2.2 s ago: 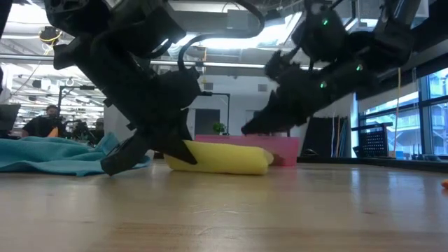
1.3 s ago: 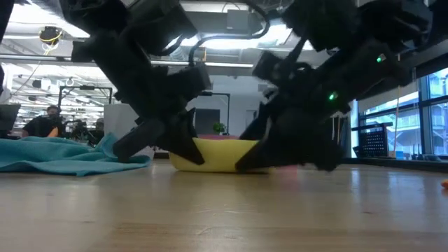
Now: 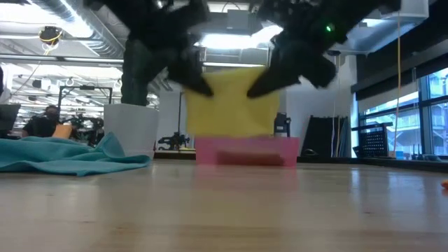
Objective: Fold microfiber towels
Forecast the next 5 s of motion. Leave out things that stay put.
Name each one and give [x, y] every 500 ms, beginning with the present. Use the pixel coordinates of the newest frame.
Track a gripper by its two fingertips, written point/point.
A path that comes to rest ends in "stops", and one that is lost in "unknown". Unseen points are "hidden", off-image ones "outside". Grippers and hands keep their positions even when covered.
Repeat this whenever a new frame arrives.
yellow towel: [232, 102] [244, 89] [249, 108] [248, 128] [249, 136] [253, 142] [255, 146] stops
robot's left gripper: [211, 95]/[211, 95] [228, 77]/[228, 77] [235, 101]/[235, 101] [234, 120]/[234, 120] [235, 128]/[234, 130] [235, 128]/[233, 132] [234, 105]/[232, 108] [224, 34]/[223, 32] [195, 18]/[192, 14] [188, 20]/[186, 15] [189, 10]/[187, 5]
robot's right gripper: [249, 96]/[249, 96] [257, 91]/[257, 90] [264, 105]/[264, 105] [263, 129]/[263, 129] [266, 138]/[266, 137] [278, 145]/[277, 141] [270, 109]/[269, 107] [280, 51]/[277, 56] [300, 53]/[294, 61] [303, 58]/[299, 65] [299, 72]/[296, 79]

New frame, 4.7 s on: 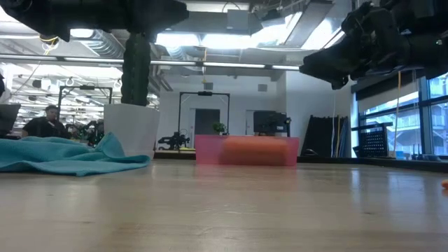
teal towel: [64, 155] [64, 155] [64, 155] [64, 155] [64, 155] [64, 155] [67, 155] [91, 150] [147, 138] [162, 137] [165, 137]
robot's left gripper: [188, 13]/[186, 8] [189, 10]/[187, 5] [185, 8]/[182, 3] [175, 68]/[172, 67] [124, 115]/[111, 118] [115, 144]/[96, 152] [112, 151]/[101, 156] [158, 107]/[158, 107] [197, 55]/[197, 55] stops
robot's right gripper: [303, 61]/[299, 69] [291, 71]/[288, 78] [266, 54]/[263, 60] [265, 57]/[262, 62] [265, 56]/[262, 61] [265, 56]/[262, 62] [265, 56]/[263, 62] [262, 55]/[262, 61] [247, 64]/[249, 74] [223, 122]/[228, 129] [229, 127]/[231, 135]

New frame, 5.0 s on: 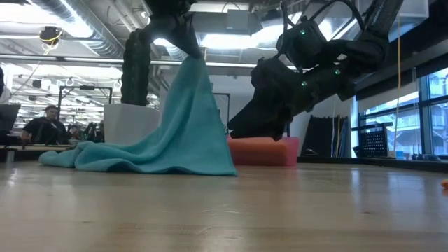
teal towel: [165, 137] [171, 132] [178, 131] [181, 131] [189, 120] [228, 87] [242, 60] [233, 73] [232, 84] [225, 105] [220, 133]
robot's left gripper: [198, 57]/[198, 57] [203, 44]/[203, 44] [205, 39]/[205, 39] [201, 41]/[201, 41] [197, 40]/[197, 40] outside outside outside outside [58, 46]/[58, 46] [55, 57]/[55, 57]
robot's right gripper: [229, 127]/[231, 135] [229, 133]/[232, 141] [223, 160]/[225, 167] [233, 157]/[233, 164] [245, 126]/[245, 126] [289, 29]/[289, 29] outside [300, 9]/[300, 9] [315, 2]/[315, 3] [435, 110]/[433, 110] [368, 128]/[368, 128]

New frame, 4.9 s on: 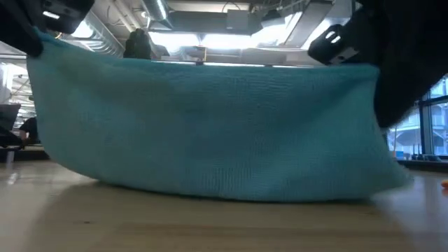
teal towel: [214, 129] [242, 148] [242, 148] [239, 156] [237, 164] [235, 169] stops
robot's left gripper: [41, 52]/[41, 52] [113, 100]/[113, 100] [166, 108]/[166, 108] [165, 137]/[165, 137] [170, 137]/[169, 138] [176, 103]/[175, 103] [217, 68]/[217, 66] [213, 78]/[213, 77] [219, 66]/[220, 65] stops
robot's right gripper: [387, 121]/[386, 122] [369, 133]/[369, 133] [313, 118]/[313, 118] [304, 145]/[304, 145] [305, 147]/[308, 148] [299, 128]/[303, 128] [257, 82]/[260, 89] [261, 82]/[263, 90] [262, 79]/[264, 87] [265, 75]/[265, 85] [265, 66]/[264, 78]

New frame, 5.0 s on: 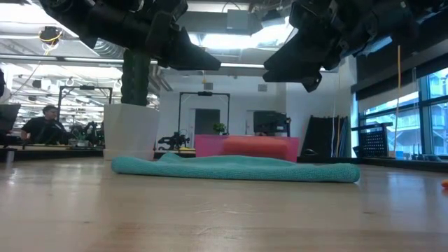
teal towel: [235, 169] [235, 169] [235, 169] [235, 169] [235, 169] [235, 169] [237, 169] [244, 167] [248, 167] stops
robot's left gripper: [219, 67]/[220, 66] [219, 67]/[220, 66] [219, 67]/[220, 66] [219, 68]/[219, 67] [214, 79]/[215, 77] [195, 114]/[197, 115] [188, 146]/[189, 147] [179, 153]/[177, 154] [203, 112]/[202, 116] [169, 142]/[169, 147] [176, 141]/[175, 146]
robot's right gripper: [265, 66]/[264, 78] [265, 66]/[264, 77] [270, 67]/[265, 80] [266, 122]/[259, 131] [278, 155]/[269, 161] [311, 179]/[301, 182] [322, 182]/[313, 183] [327, 180]/[322, 178] [332, 175]/[332, 170] [298, 148]/[298, 145] [211, 126]/[210, 125]

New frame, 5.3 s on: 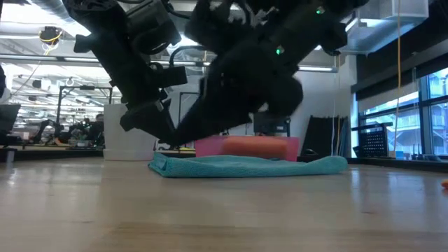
teal towel: [248, 167] [248, 167] [248, 167] [248, 167] [245, 164] [240, 149] [252, 141] stops
robot's left gripper: [176, 141]/[176, 145] [176, 141]/[176, 145] [177, 140]/[177, 145] [180, 139]/[179, 143] [182, 137]/[182, 141] [188, 88]/[186, 91] [196, 83]/[192, 83] [198, 118]/[193, 118] [176, 151]/[169, 154] [174, 166]/[168, 170] [179, 154]/[179, 155]
robot's right gripper: [175, 142]/[176, 138] [167, 168]/[171, 151] [181, 179]/[183, 163] [180, 177]/[180, 172] [183, 172]/[183, 171] [213, 108]/[213, 108] [253, 96]/[253, 96] [252, 95]/[252, 95] [252, 95]/[252, 95] [253, 96]/[253, 97] [255, 100]/[255, 100]

